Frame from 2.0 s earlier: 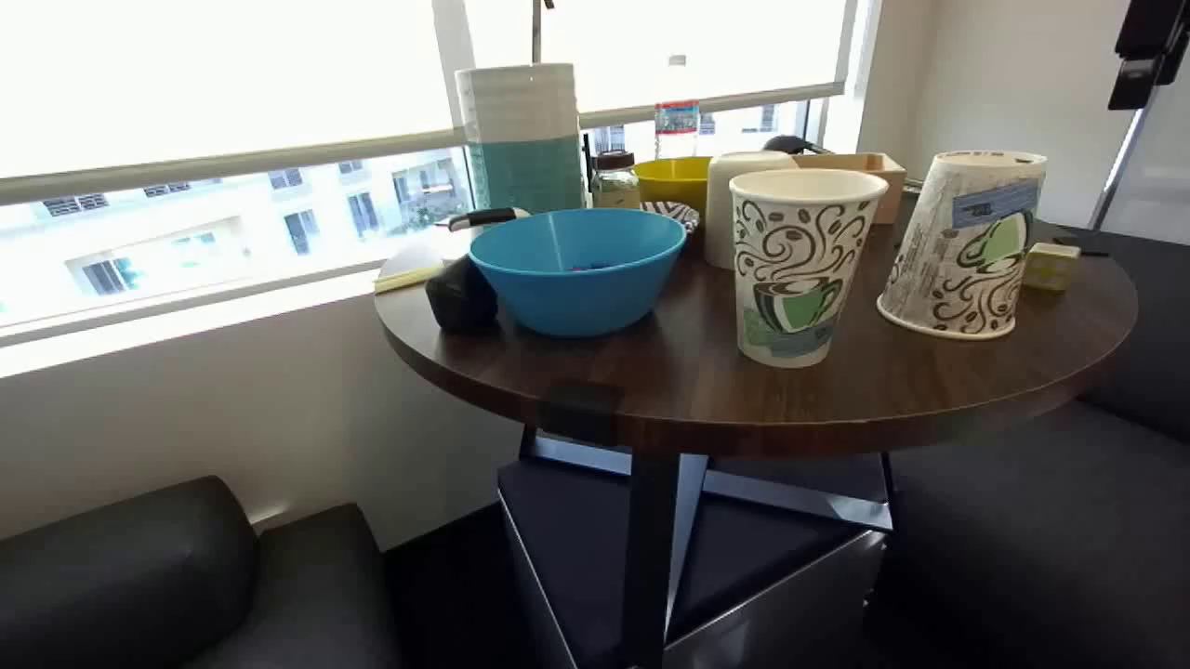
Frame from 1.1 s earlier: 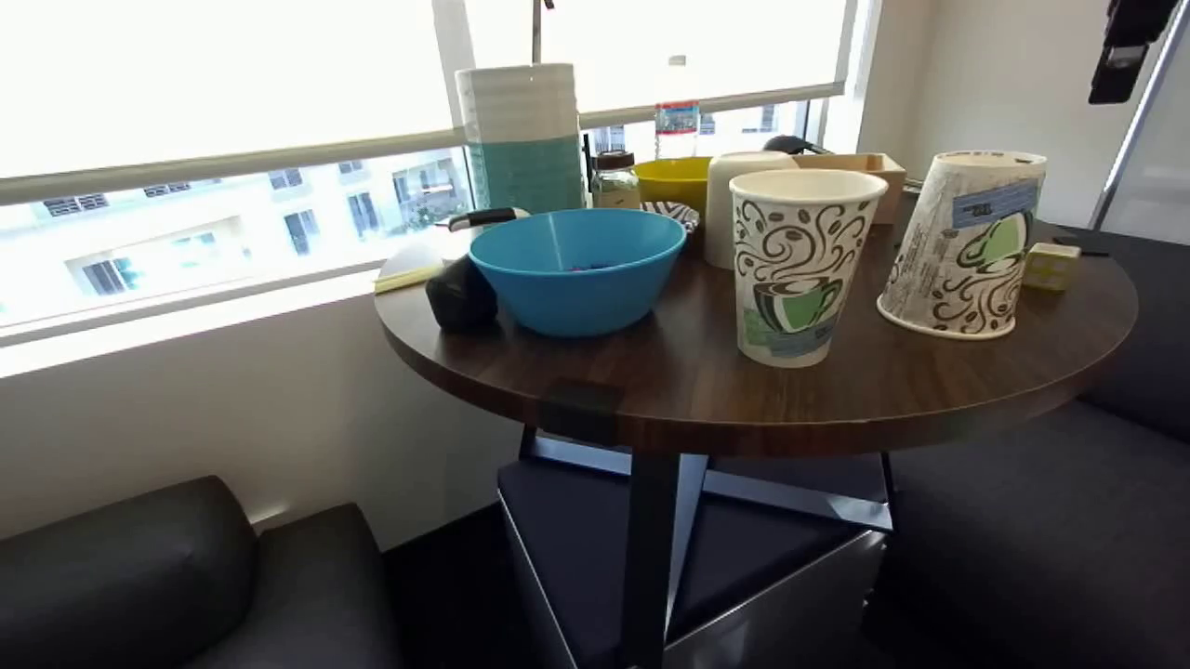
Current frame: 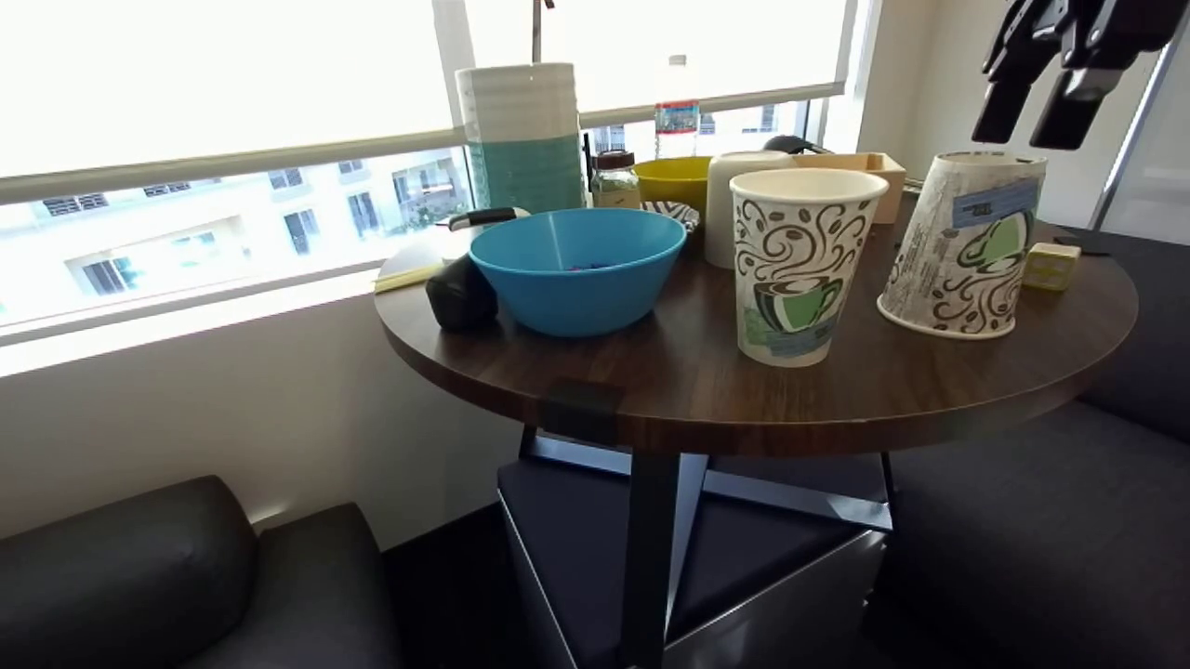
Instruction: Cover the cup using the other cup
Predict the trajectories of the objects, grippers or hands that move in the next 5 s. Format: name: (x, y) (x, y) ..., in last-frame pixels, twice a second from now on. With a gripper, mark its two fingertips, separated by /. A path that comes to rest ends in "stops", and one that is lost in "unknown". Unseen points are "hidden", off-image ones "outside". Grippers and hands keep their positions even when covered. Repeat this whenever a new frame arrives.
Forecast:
upside-down patterned paper cup: (963, 245) (963, 245) (957, 241) (953, 205) (943, 137) (915, 61) (907, 36) (886, 55) (852, 83) (810, 90) (799, 78)
black robot gripper: (989, 141)/(1054, 147) (965, 164)/(1018, 176) (956, 168)/(991, 187) (954, 133)/(985, 152) (956, 93)/(989, 112) outside outside outside outside outside outside

